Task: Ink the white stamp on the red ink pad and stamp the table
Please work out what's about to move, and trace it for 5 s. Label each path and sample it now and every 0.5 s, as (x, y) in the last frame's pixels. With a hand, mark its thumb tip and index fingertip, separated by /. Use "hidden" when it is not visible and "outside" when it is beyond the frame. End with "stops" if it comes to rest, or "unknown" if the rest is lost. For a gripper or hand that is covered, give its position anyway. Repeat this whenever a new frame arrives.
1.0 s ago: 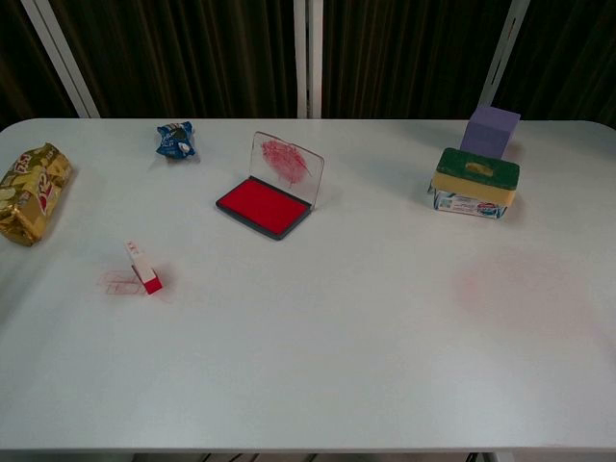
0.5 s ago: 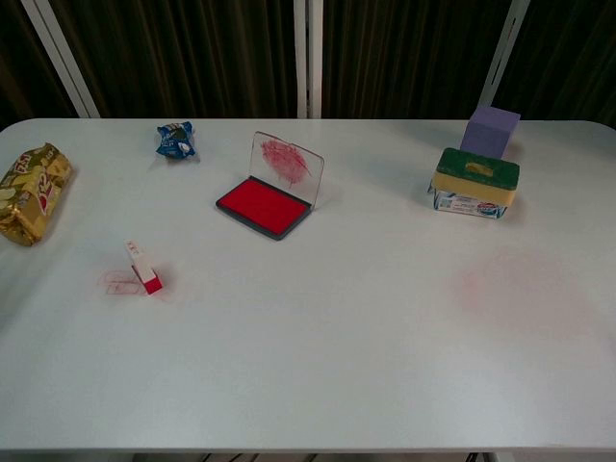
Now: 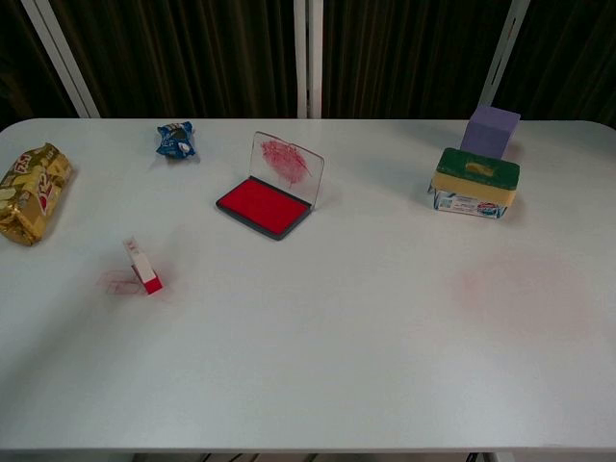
white stamp with red base: (143, 267) (143, 267) (143, 267) (144, 266) (144, 266) (144, 266) (143, 266) (154, 241) (232, 201) (263, 188) (264, 193)
robot hand: outside (126, 254)/(178, 212) (121, 271)/(173, 234) (129, 276)/(166, 252) (140, 273)/(164, 261) (138, 272)/(156, 261) (140, 273)/(151, 262) (154, 247)/(164, 233) (235, 206)/(243, 191) (268, 192)/(274, 177) (269, 198)/(275, 182)

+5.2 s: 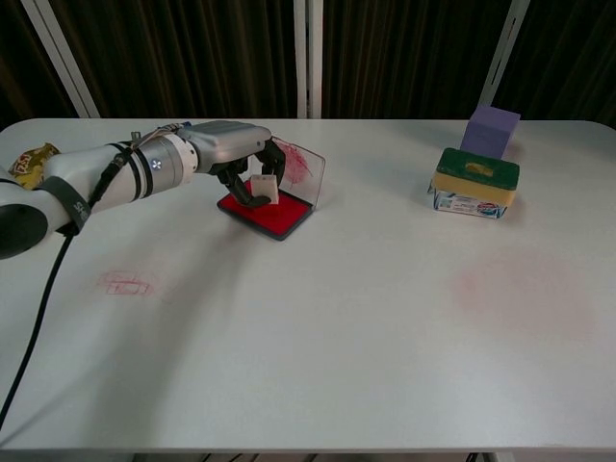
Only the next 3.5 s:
white stamp with red base: (265, 195) (255, 182) (189, 194) (107, 252) (109, 264) (112, 267) stops
robot hand: (269, 200)/(276, 185) (260, 186)/(267, 172) (193, 198)/(201, 184) (110, 258)/(118, 243) (111, 271)/(119, 256) (112, 274)/(125, 261) (111, 275)/(138, 256) (64, 250)/(100, 211)

